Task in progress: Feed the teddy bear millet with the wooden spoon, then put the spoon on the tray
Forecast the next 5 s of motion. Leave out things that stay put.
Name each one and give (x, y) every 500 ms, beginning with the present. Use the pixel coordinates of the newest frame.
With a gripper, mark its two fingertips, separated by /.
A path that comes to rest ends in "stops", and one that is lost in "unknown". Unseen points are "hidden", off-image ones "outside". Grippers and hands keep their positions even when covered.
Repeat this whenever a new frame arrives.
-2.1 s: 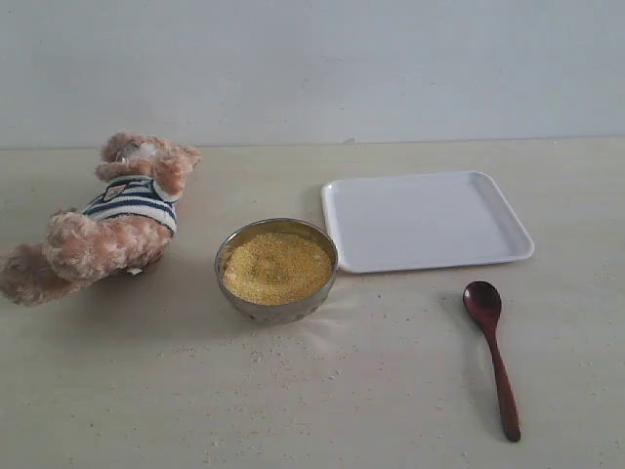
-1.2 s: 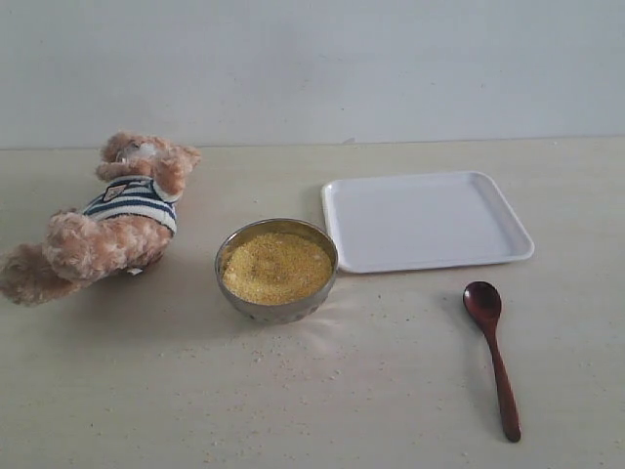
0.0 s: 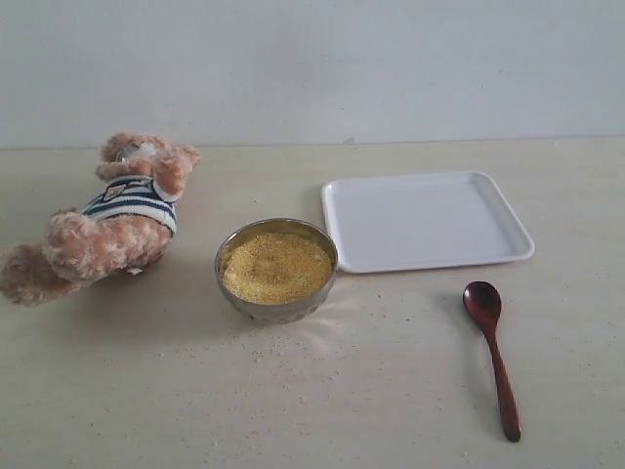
teddy bear in striped sweater: (109, 217) (109, 217) (109, 217) (127, 213) (144, 210) (118, 203) (76, 207) (61, 236) (61, 278) (61, 320) (56, 324)
robot's left gripper: outside outside/(27, 109) (64, 194)/(102, 159) (87, 242)/(131, 223) (124, 243)/(181, 222) (136, 233)/(150, 226) (49, 257)/(61, 245) (32, 354)/(46, 343) (31, 367)/(46, 356) (24, 372)/(40, 361) (22, 374)/(38, 362)

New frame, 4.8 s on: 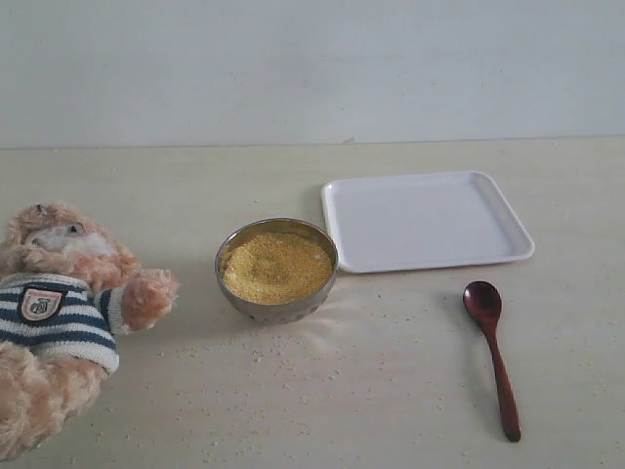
robot's right gripper: outside outside outside outside outside (570, 327)/(586, 327) (525, 340)/(587, 336) (500, 344)/(561, 340) (474, 391)/(534, 383) (467, 393)/(526, 386) (467, 388)/(522, 382)

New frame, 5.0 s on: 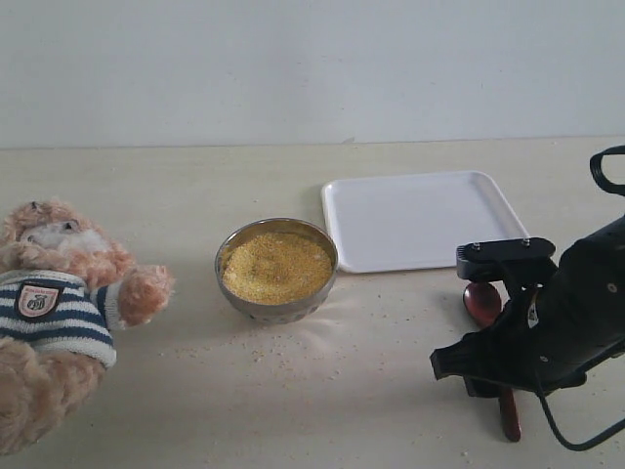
dark wooden spoon: (494, 354) (494, 354) (494, 354) (493, 329) (491, 304) (458, 282) (405, 261) (352, 240) (348, 255) (343, 272) (343, 275)
robot's right gripper: (467, 388)/(522, 382) (470, 392)/(525, 386) (473, 396)/(529, 390) (471, 404)/(527, 397) (512, 400)/(529, 394) (482, 265)/(495, 251) (400, 239)/(403, 221) (395, 249)/(394, 232) (391, 262)/(389, 245) (386, 286)/(385, 269) (386, 288)/(385, 271)

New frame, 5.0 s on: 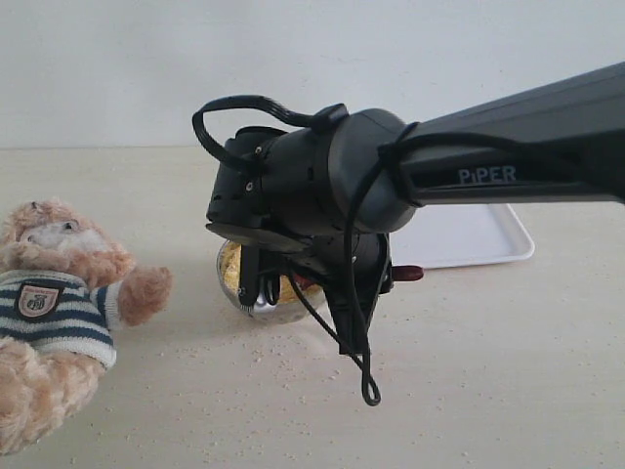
dark wooden spoon: (343, 275) (329, 278) (328, 278) (335, 268) (327, 249) (305, 233) (222, 228) (157, 224) (123, 227) (94, 239) (91, 237)
robot's right gripper: (386, 288)/(385, 271) (359, 289)/(362, 273) (364, 302)/(370, 286) (373, 310)/(383, 298) (353, 302)/(363, 292) (330, 274)/(342, 263) (227, 250)/(240, 238) (193, 283)/(206, 270) (173, 273)/(186, 258) (132, 276)/(146, 261) (145, 273)/(157, 257)

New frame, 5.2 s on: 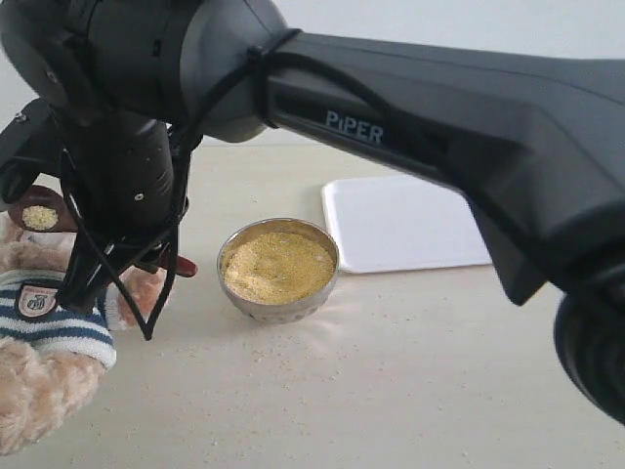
robot's right gripper: (149, 269)/(159, 252) (146, 278)/(152, 259) (160, 250)/(166, 232) (160, 239)/(164, 221) (146, 238)/(150, 219) (154, 266)/(160, 248) (169, 248)/(173, 230) (147, 245)/(151, 226) (202, 185)/(211, 168) (358, 229)/(360, 211) (382, 232)/(380, 214)

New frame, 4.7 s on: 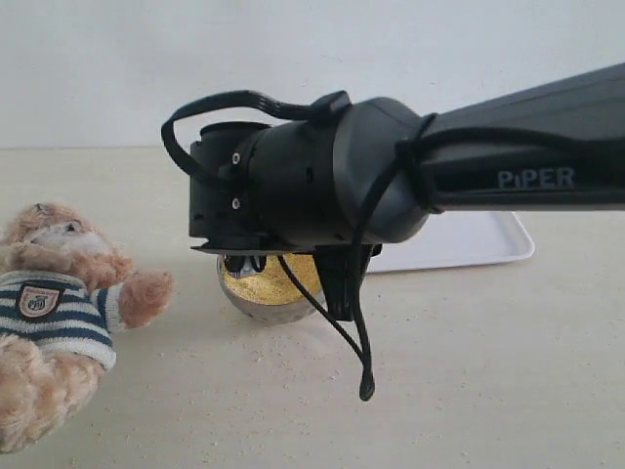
metal bowl of millet: (278, 271) (278, 271) hidden hidden hidden hidden hidden (271, 285) stops
robot's right gripper: (375, 236)/(375, 218) (381, 237)/(379, 220) (379, 247)/(375, 231) (373, 256)/(368, 240) (377, 274)/(372, 258) (377, 274)/(372, 258) (380, 292)/(376, 275) (379, 289)/(375, 272) (378, 291)/(374, 274) (374, 292)/(371, 275) (360, 285)/(361, 268)

